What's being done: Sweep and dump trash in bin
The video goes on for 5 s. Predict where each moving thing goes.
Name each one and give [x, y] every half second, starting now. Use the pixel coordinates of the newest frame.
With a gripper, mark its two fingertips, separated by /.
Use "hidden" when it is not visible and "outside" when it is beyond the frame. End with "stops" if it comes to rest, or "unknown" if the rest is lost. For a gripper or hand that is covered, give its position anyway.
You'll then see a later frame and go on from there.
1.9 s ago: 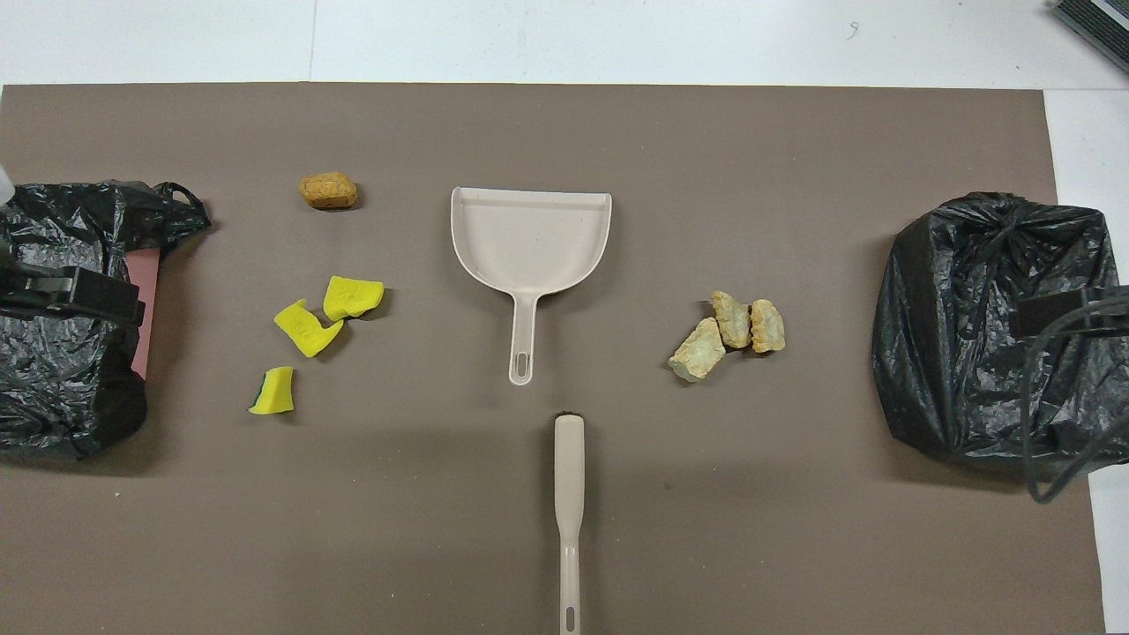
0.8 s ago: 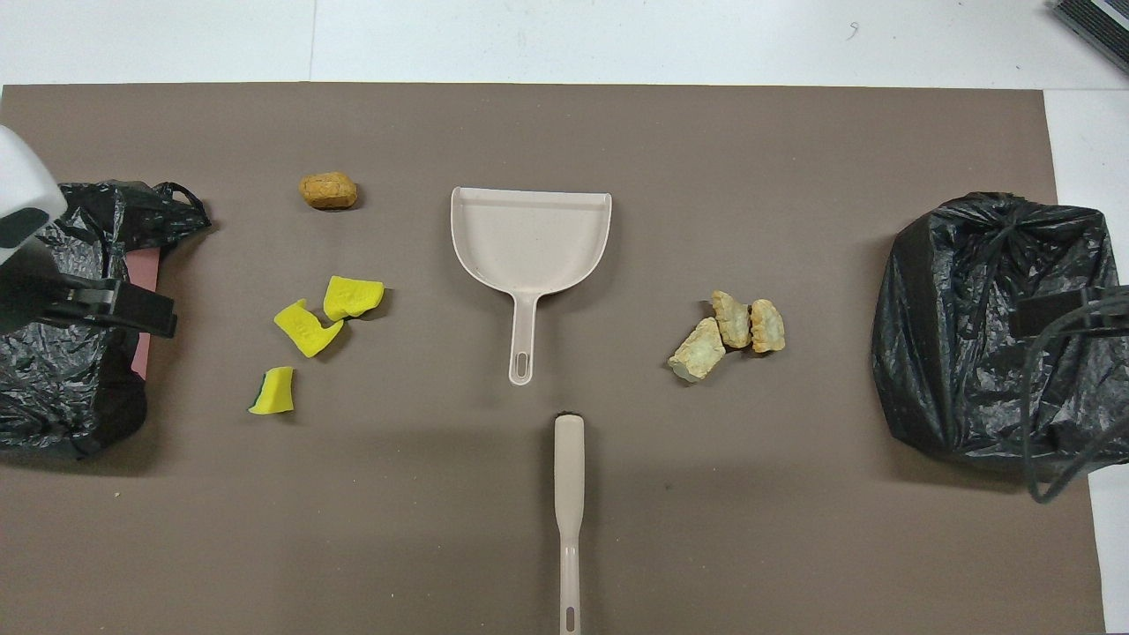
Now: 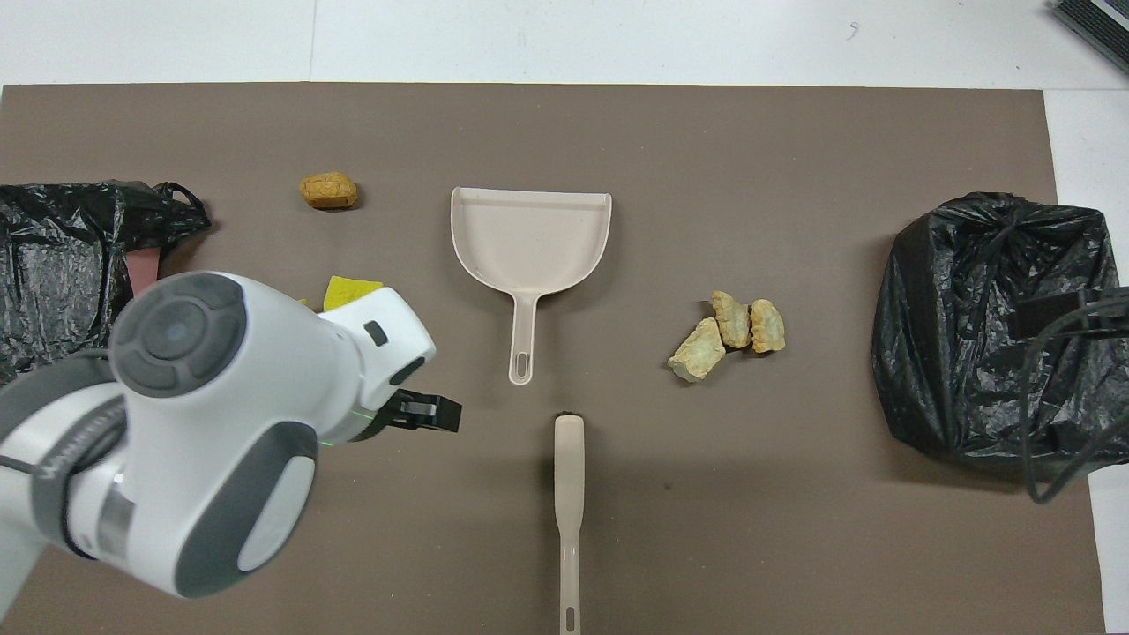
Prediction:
beige hand brush: [568, 524] [568, 524] [568, 524] [545, 512] [495, 486] [378, 416] [269, 374] [214, 377] [257, 402] [308, 381] [277, 369]
yellow sponge piece: [353, 296] [353, 296] [353, 296] [353, 296] [353, 296] [353, 296] [353, 296] [353, 296] [354, 296] [392, 296] [392, 296]
notched yellow sponge piece: hidden [307, 328] [307, 328] [307, 328] [307, 328] [307, 328] [307, 328] [307, 328] [308, 328] [353, 328] [353, 328]
yellow and green sponge piece: hidden [273, 392] [273, 392] [273, 392] [273, 392] hidden [273, 392] [274, 392] [278, 389] [328, 374] [327, 370]
robot's left gripper: [439, 416]/[361, 406] [568, 504]/[498, 498] [612, 569]/[544, 560] [581, 564]/[558, 562] [512, 523]/[493, 525] [402, 441]/[382, 447] [290, 402]/[270, 412] [237, 413]/[216, 420] [270, 436]/[250, 441] [318, 417]/[299, 419] [285, 385]/[265, 389]
robot's right gripper: [1126, 320]/[1017, 324] [1113, 322]/[1007, 330] [1102, 324]/[998, 336] [1100, 325]/[997, 338] [1091, 327]/[988, 340] [886, 322]/[792, 333] [656, 335]/[581, 338] [570, 360]/[504, 359] [559, 361]/[498, 361] [541, 352]/[519, 352] [599, 333]/[577, 343]

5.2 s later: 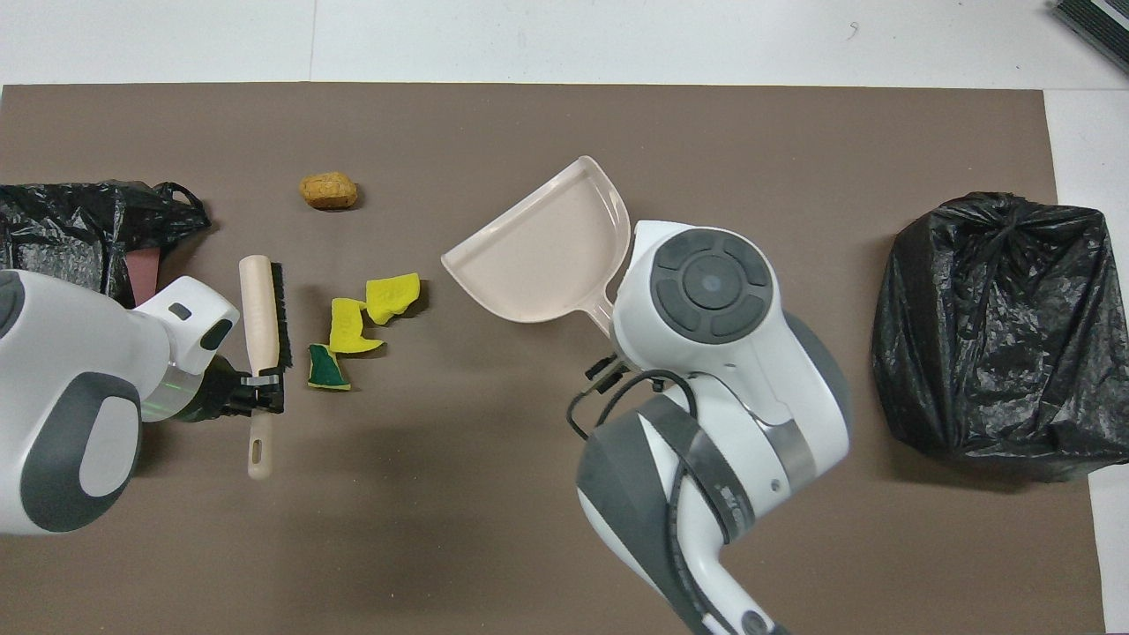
beige dustpan: [550, 261] [552, 341] [535, 358] stops
beige hand brush: [263, 363] [288, 379] [336, 375] [426, 394] [444, 372] [326, 294] [260, 227] [260, 220] [311, 277] [384, 344] [416, 359]
yellow sponge piece: [392, 296] [392, 296] [411, 298] [482, 306] [531, 319] [531, 319] [531, 319] [532, 317] [533, 317] [533, 317] [547, 331]
notched yellow sponge piece: [353, 328] [355, 328] [386, 336] [475, 364] [519, 385] stops
yellow and green sponge piece: [326, 369] [330, 369] [360, 377] [444, 399] [479, 406] stops
brown bread nugget: [328, 190] [328, 190] [328, 190] [328, 190] [328, 190] [328, 190] [328, 190] [338, 196] [383, 229] [458, 293] [507, 317]
robot's left gripper: [276, 401]/[256, 406] [292, 415]/[274, 419] [336, 409]/[318, 409] [443, 439]/[425, 436] [455, 412]/[436, 410] [328, 339]/[308, 339] [242, 266]/[223, 263] [248, 257]/[232, 251] [293, 313]/[278, 304] [367, 380]/[353, 370] [426, 415]/[411, 406]
robot's right gripper: [647, 344]/[627, 360] [671, 389]/[662, 412] [638, 390]/[630, 412] stops

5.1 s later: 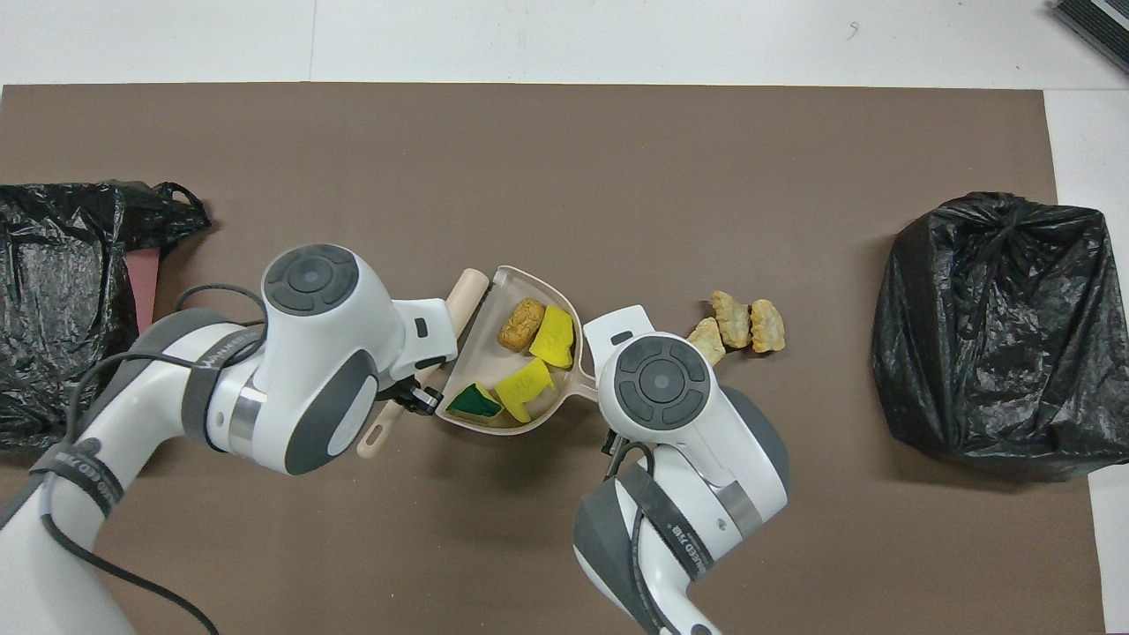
beige dustpan: [529, 353] [566, 320] [715, 274] [943, 288] [1088, 348] [1127, 375] [1124, 376] [1121, 371] [1116, 368] [1041, 364] [825, 301]
beige hand brush: [423, 362] [361, 347] [397, 398] [457, 464] [489, 496] [497, 504] stops
yellow sponge piece: [552, 335] [592, 304] [743, 264] [960, 277] [1088, 321] [1109, 345] [1112, 346] [1095, 339] [1053, 326] [1051, 328] hidden
notched yellow sponge piece: [522, 388] [559, 357] [699, 318] [917, 333] [1055, 385] [1086, 402] [1092, 403] [1086, 400] [1064, 392] [1071, 393] hidden
yellow and green sponge piece: [475, 402] [504, 367] [635, 323] [851, 340] [994, 405] [1039, 430] [1047, 434] [1053, 437] [1053, 437] [1053, 437] hidden
brown bread nugget: [520, 323] [558, 287] [704, 241] [914, 255] [1039, 312] [1016, 346] [998, 353] [990, 356] [990, 356] hidden hidden
robot's left gripper: [412, 400]/[396, 391] [349, 385]/[330, 380] [397, 429]/[377, 429] [469, 504]/[450, 504] [507, 514]/[461, 520] [459, 412]/[392, 428] [361, 325]/[289, 337] [268, 294]/[185, 295] [188, 295]/[94, 293] [174, 267]/[81, 266] [173, 267]/[81, 262]
robot's right gripper: [635, 393]/[626, 414] [665, 374]/[654, 395] [827, 342]/[811, 364] [1090, 354]/[1075, 378] outside outside outside outside outside outside [946, 395]/[918, 412]

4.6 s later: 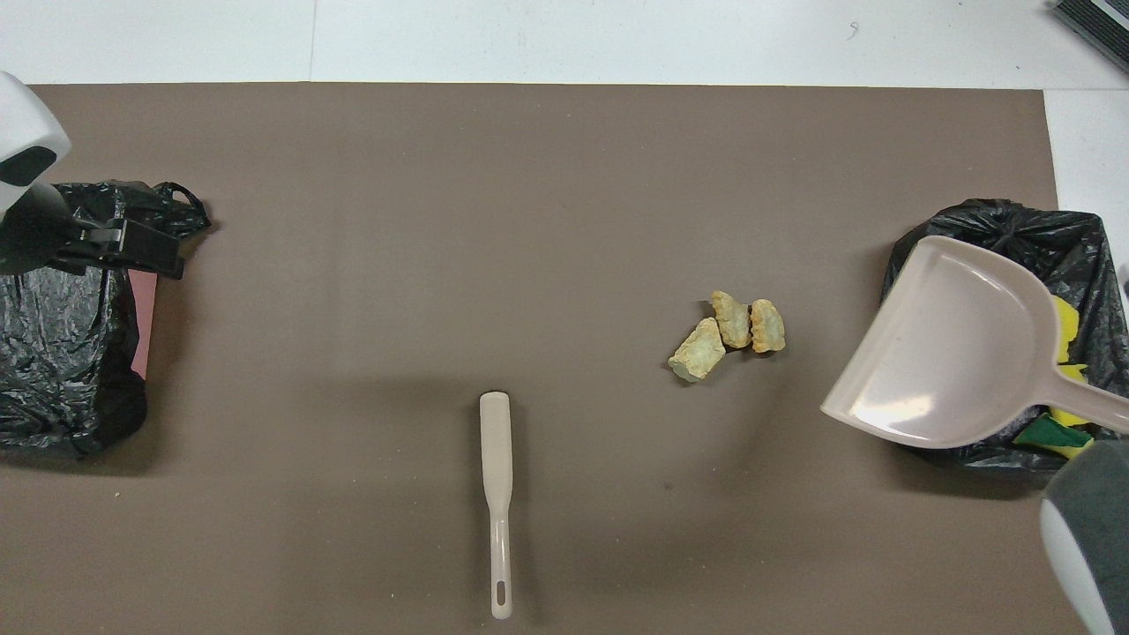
beige dustpan: [977, 347] [767, 283] [617, 260] [514, 237] [505, 246] [505, 247] [505, 247] [505, 247] [505, 247] [505, 247] [495, 245]
beige hand brush: [497, 504] [497, 504] [497, 504] [497, 504] [497, 504] [497, 504] [497, 504] [497, 504] [497, 504] [498, 504] [518, 494]
robot's left gripper: [172, 265]/[80, 262] [173, 267]/[81, 262] [173, 268]/[81, 263] [176, 271]/[84, 266] [181, 275]/[90, 269] [201, 270]/[113, 263] [284, 252]/[203, 249] [422, 269]/[349, 273] [482, 276]/[415, 287] [522, 290]/[458, 303] [520, 302]/[482, 310]
robot's right gripper: outside [857, 381]/[828, 394] [641, 343]/[616, 345] [531, 315]/[509, 317] [517, 313]/[493, 314] [531, 323]/[466, 327] [537, 442]/[465, 453] [544, 540]/[475, 551] [544, 567]/[477, 579] [524, 565]/[497, 570] [530, 560]/[511, 563]

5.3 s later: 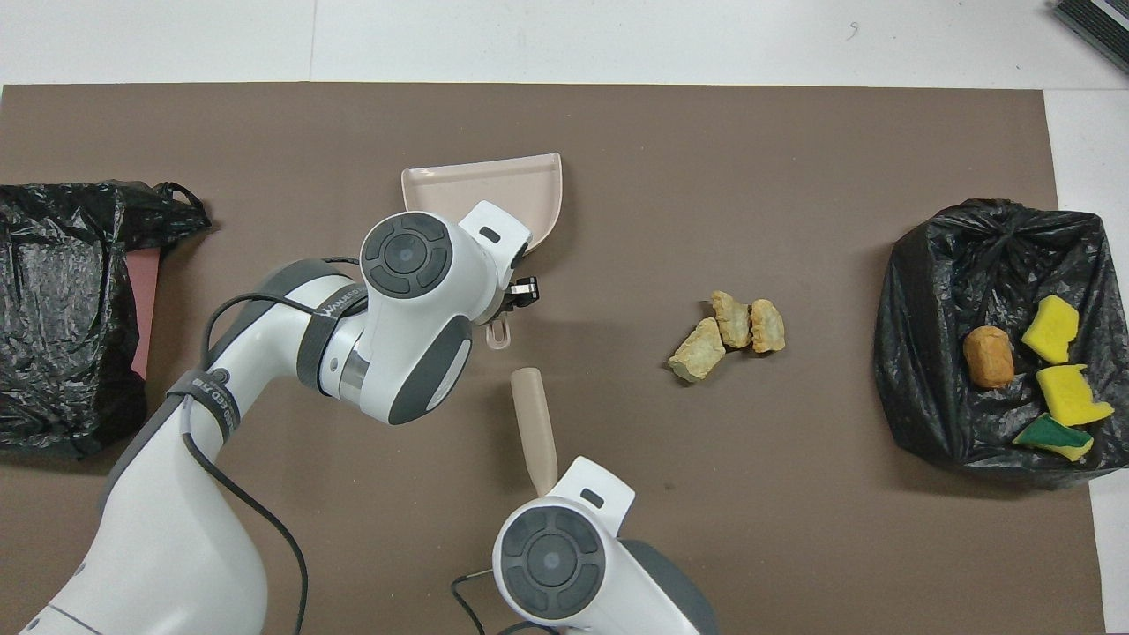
beige dustpan: [483, 242] [450, 231] [426, 219] [436, 261] [464, 334] [493, 360] [513, 362] [514, 359] [514, 357] [513, 356] [492, 349]
beige hand brush: [543, 482] [665, 426] [802, 371] [842, 380] [783, 405] [722, 415] [625, 438] [631, 416] [630, 401] [591, 407] [618, 416]
large pale bread chunk: [697, 351] [697, 351] [697, 351] [695, 351] [681, 354] [641, 372] [567, 403] [534, 412] [533, 411] [533, 411] [515, 404]
pale bread chunk: [730, 319] [730, 319] [730, 319] [728, 319] [710, 317] [660, 314] [602, 314] [595, 316] [574, 323] [541, 335] [515, 328]
golden crusty bread chunk: [767, 326] [767, 326] [767, 326] [764, 327] [743, 329] [685, 337] [586, 361] [549, 370] [545, 372] [542, 375] [522, 367]
robot's left gripper: [507, 301]/[485, 305] [443, 289]/[419, 289] [356, 281]/[335, 267] [343, 296]/[336, 273] [371, 368]/[367, 344] [407, 395]/[402, 372] [424, 398]/[419, 375] [427, 394]/[422, 371] [427, 394]/[422, 372] [426, 395]/[421, 373] [410, 388]/[406, 365]
robot's right gripper: [568, 549]/[548, 554] [695, 491]/[674, 494] [834, 434]/[812, 437] [873, 437]/[852, 440] [806, 461]/[787, 464] [755, 470]/[736, 472] [644, 503]/[626, 507] [647, 500]/[629, 506] [694, 430]/[676, 438] [632, 465]/[614, 472] [649, 496]/[628, 497]

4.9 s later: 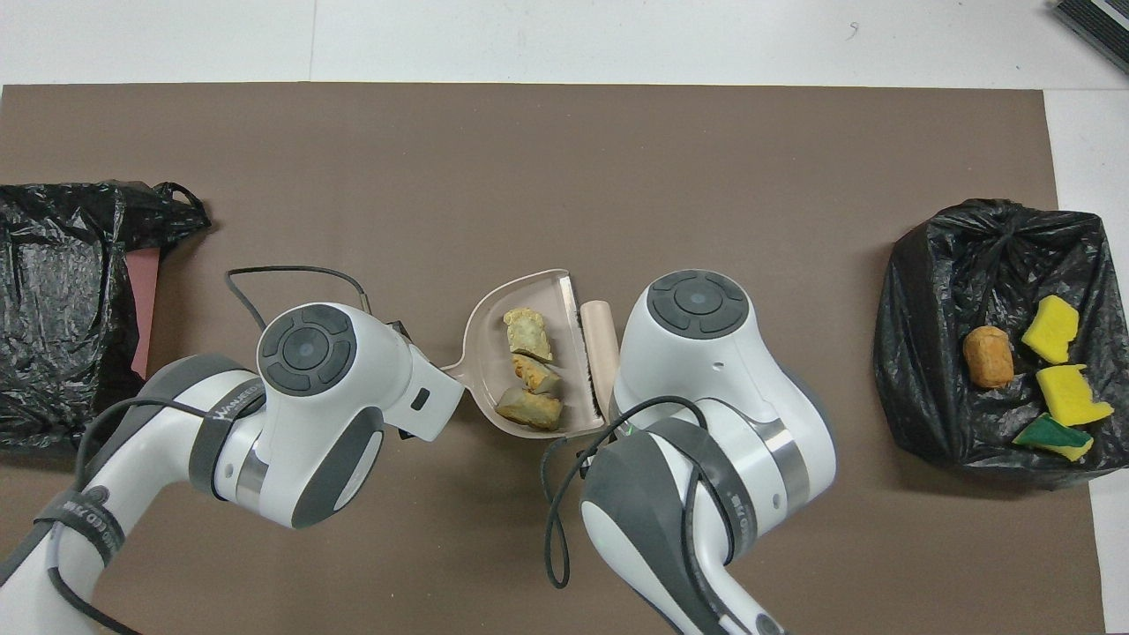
beige dustpan: [505, 355] [463, 337] [412, 318] [359, 310] [303, 295] [202, 278] [83, 287] [18, 306] [5, 340] hidden hidden
beige hand brush: [612, 406] [631, 442] [578, 479] [559, 506] [550, 517] stops
large pale bread chunk: [527, 409] [484, 390] [434, 376] [391, 365] [340, 352] [251, 340] [123, 351] [51, 356] hidden [12, 358] [12, 358]
pale bread chunk: [527, 333] [486, 316] [437, 295] [394, 284] [341, 265] [247, 250] [110, 258] [32, 261] hidden [53, 273] [53, 273]
golden crusty bread chunk: [534, 372] [491, 353] [442, 336] [401, 325] [351, 310] [264, 297] [134, 308] [58, 312] hidden [46, 319] [46, 319]
robot's left gripper: [420, 392]/[415, 370] [372, 367]/[368, 344] [312, 341]/[309, 317] [261, 334]/[259, 309] [194, 327]/[193, 301] [76, 315]/[75, 287] outside outside outside outside outside
robot's right gripper: [642, 484]/[621, 487] [646, 527]/[624, 527] [592, 552]/[572, 552] [570, 584]/[551, 585] [563, 584]/[544, 585] [582, 580]/[524, 584] [632, 471]/[562, 465] [762, 347]/[689, 336] [915, 268]/[834, 256] [1062, 271]/[964, 265] outside/[1060, 313]

